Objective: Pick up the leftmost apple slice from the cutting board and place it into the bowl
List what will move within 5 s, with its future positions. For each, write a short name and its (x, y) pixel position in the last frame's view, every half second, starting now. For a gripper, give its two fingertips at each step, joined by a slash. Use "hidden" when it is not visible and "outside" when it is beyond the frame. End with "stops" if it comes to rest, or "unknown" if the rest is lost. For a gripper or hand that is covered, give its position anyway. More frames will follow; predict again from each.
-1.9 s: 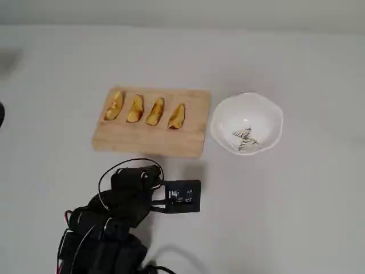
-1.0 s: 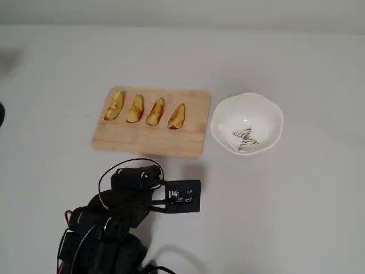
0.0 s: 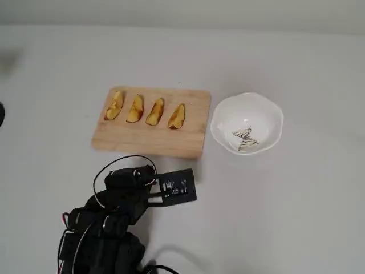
apple slice: (114, 106) hidden hidden hidden (113, 104) (146, 94) (179, 84) (208, 90) (231, 118) (240, 130) (240, 130)
black robot gripper: (137, 182)/(135, 172) (122, 154)/(106, 139) (117, 136)/(97, 121) (118, 126)/(102, 113) (120, 115)/(107, 105) (149, 105)/(141, 93) (178, 94)/(176, 80) (204, 95)/(206, 79) (225, 114)/(230, 95) (196, 106)/(199, 85) (129, 128)/(124, 114)

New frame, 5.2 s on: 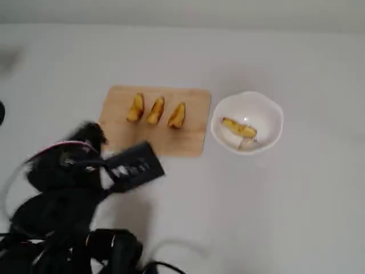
black robot gripper: (102, 137)/(94, 126) (134, 185)/(132, 175) stops

